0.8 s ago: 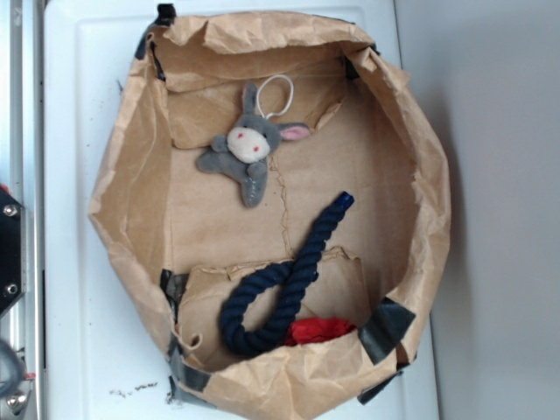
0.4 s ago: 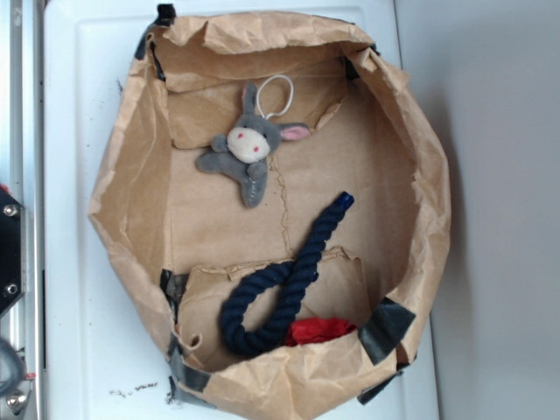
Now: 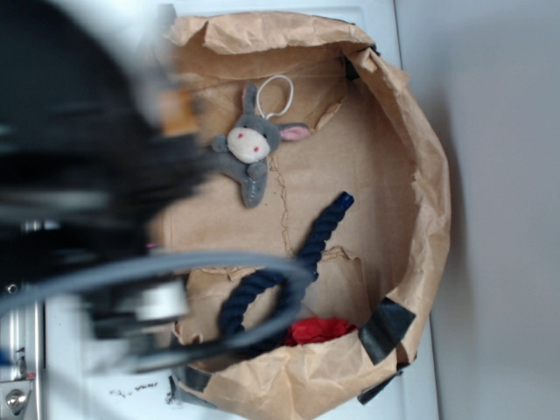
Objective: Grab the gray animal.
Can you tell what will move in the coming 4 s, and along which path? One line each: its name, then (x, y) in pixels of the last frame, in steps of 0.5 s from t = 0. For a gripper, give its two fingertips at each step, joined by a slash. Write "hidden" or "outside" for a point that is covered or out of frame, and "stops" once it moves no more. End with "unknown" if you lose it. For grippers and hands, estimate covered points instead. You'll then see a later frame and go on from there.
black robot gripper: (159, 304)/(144, 61) (218, 302)/(203, 79) (282, 249)/(258, 92) (275, 240)/(254, 94) (268, 230)/(250, 96) (260, 221)/(246, 98) (263, 210)/(243, 104) (268, 198)/(241, 111) (273, 187)/(239, 118)

